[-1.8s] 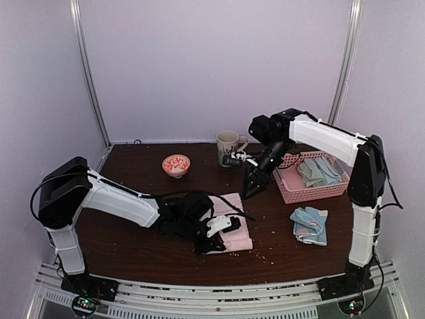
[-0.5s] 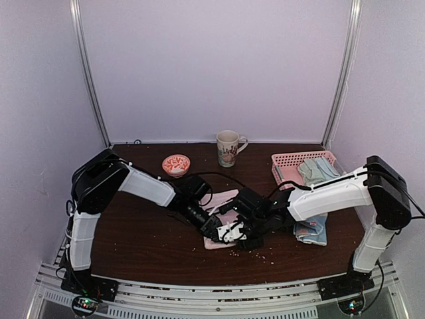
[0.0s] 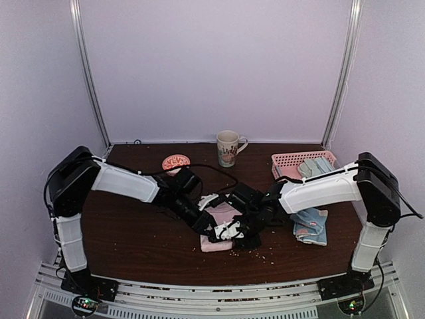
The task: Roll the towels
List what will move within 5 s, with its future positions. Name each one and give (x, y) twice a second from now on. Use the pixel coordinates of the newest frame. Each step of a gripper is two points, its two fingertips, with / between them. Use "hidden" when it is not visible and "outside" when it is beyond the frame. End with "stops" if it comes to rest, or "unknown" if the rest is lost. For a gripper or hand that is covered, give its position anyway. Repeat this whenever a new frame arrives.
robot's left gripper: (217, 233)/(220, 236) (209, 210)/(215, 225) (224, 234)/(226, 249) (225, 246)/(226, 249) (222, 255)/(222, 258) (223, 247)/(224, 248) (223, 248)/(224, 248) (223, 248)/(224, 248) (208, 231)/(212, 234) (194, 201)/(200, 212) (210, 238)/(212, 252)
robot's right gripper: (233, 247)/(233, 244) (232, 247)/(232, 245) (234, 249)/(234, 249) (237, 251)/(236, 249) (239, 210)/(238, 205) (259, 176)/(253, 162) (249, 256)/(244, 242) (234, 254)/(230, 241) (227, 246)/(226, 243) (224, 244)/(224, 243) (224, 242)/(224, 242)

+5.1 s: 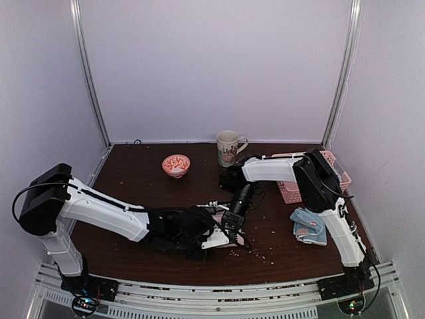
pink towel: (218, 229) (220, 229) (226, 230) (231, 231) (234, 231) (234, 230) (233, 226) stops
robot's left gripper: (211, 236)/(213, 249) (215, 240)/(216, 244) (225, 247)/(226, 250) (231, 242)/(232, 243) (232, 242)/(233, 242) (229, 241)/(230, 241) (205, 210)/(211, 214) (225, 219)/(229, 234) (229, 224)/(229, 239) (230, 226)/(230, 234) (230, 229)/(230, 234)
robot's right gripper: (224, 242)/(224, 242) (226, 243)/(226, 241) (242, 185)/(244, 179) (261, 173)/(259, 163) (252, 249)/(249, 235) (241, 241)/(241, 235) (239, 232)/(239, 230) (237, 229)/(238, 229) (238, 230)/(238, 229) (240, 232)/(239, 227) (249, 222)/(250, 220)

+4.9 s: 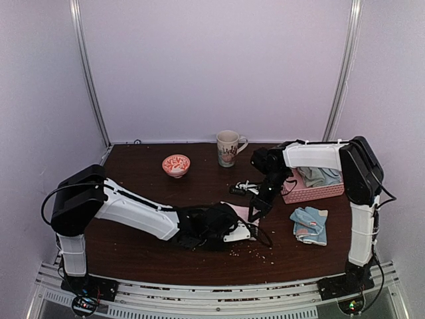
pink towel: (234, 223) (231, 227) (230, 231) (233, 230) (232, 230) (230, 231) (227, 230) (226, 227) (226, 228) (230, 227) (234, 220)
robot's left gripper: (230, 228)/(231, 234) (228, 237)/(228, 242) (229, 239)/(231, 243) (232, 235)/(233, 236) (231, 234)/(233, 235) (227, 231)/(230, 234) (198, 203)/(205, 212) (214, 221)/(219, 238) (219, 223)/(220, 236) (221, 227)/(222, 236) (229, 222)/(232, 228)
robot's right gripper: (249, 222)/(250, 219) (237, 224)/(238, 221) (234, 204)/(236, 199) (257, 192)/(256, 180) (246, 237)/(242, 222) (240, 236)/(238, 230) (235, 233)/(234, 228) (234, 231)/(233, 228) (234, 232)/(233, 229) (242, 202)/(241, 194) (254, 161)/(253, 149)

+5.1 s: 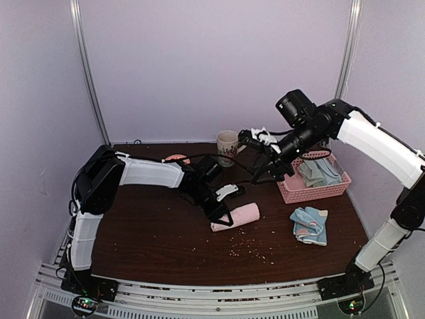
pink towel: (235, 217) (235, 218) (236, 219) (234, 219) (227, 217) (232, 227) (242, 191) (262, 175) (285, 170) (302, 165) (295, 160)
robot's left gripper: (228, 221)/(231, 226) (230, 223)/(232, 225) (230, 225)/(232, 226) (228, 222)/(232, 224) (219, 210)/(227, 216) (190, 198)/(205, 204) (181, 170)/(197, 181) stops
robot's right gripper: (252, 183)/(250, 171) (250, 232)/(248, 216) (242, 228)/(240, 210) (238, 227)/(236, 214) (229, 223)/(228, 216) (235, 230)/(234, 223) (244, 200)/(244, 195) (284, 151)/(288, 149) (299, 167)/(304, 167) (301, 167)/(306, 167) (295, 161)/(300, 161)

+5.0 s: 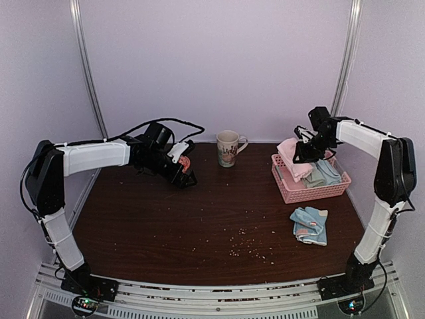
pink towel: (295, 159) (302, 175) (306, 177) stops
blue polka-dot towel: (309, 226) (309, 226) (309, 226) (309, 226) (309, 226) (309, 226) (309, 226) (309, 226) (306, 224) (219, 180) (229, 225)
robot's left gripper: (179, 173)/(196, 183) (180, 173)/(196, 183) (180, 173)/(196, 184) (180, 174)/(196, 185) (181, 175)/(198, 185) (156, 138)/(178, 146) (164, 147)/(175, 153) (165, 159)/(176, 165) (164, 158)/(174, 164) (133, 133)/(147, 138) (170, 171)/(179, 177)
robot's right gripper: (295, 161)/(300, 161) (302, 176)/(308, 175) (307, 179)/(313, 177) (302, 181)/(314, 176) (300, 173)/(321, 165) (320, 150)/(340, 140) (307, 214)/(310, 204) (303, 225)/(305, 218) (286, 226)/(286, 226) (237, 146)/(237, 145) (271, 207)/(272, 207)

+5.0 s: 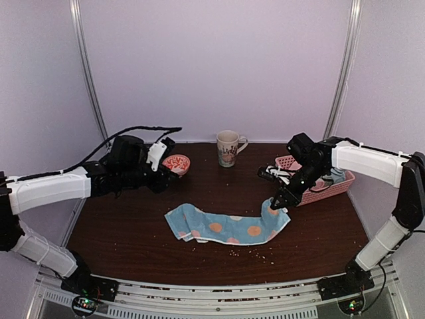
blue polka-dot towel: (229, 226) (233, 221) (231, 216) (228, 212) (212, 205) (196, 198) (198, 209) (200, 222) (203, 235) stops
robot's left gripper: (170, 171)/(179, 177) (185, 218)/(191, 228) (177, 233)/(181, 241) (170, 216)/(170, 216) (133, 135)/(133, 135) (126, 141)/(126, 141) (139, 172)/(146, 174) (147, 195)/(156, 198) (150, 189)/(159, 190) (156, 187)/(165, 188) (163, 190)/(164, 190)
robot's right gripper: (271, 207)/(272, 207) (276, 195)/(276, 195) (275, 195)/(276, 194) (274, 183)/(274, 183) (278, 129)/(278, 129) (289, 170)/(289, 170) (268, 173)/(275, 173) (272, 229)/(274, 215) (272, 236)/(272, 219) (266, 242)/(265, 227) (263, 230)/(263, 227)

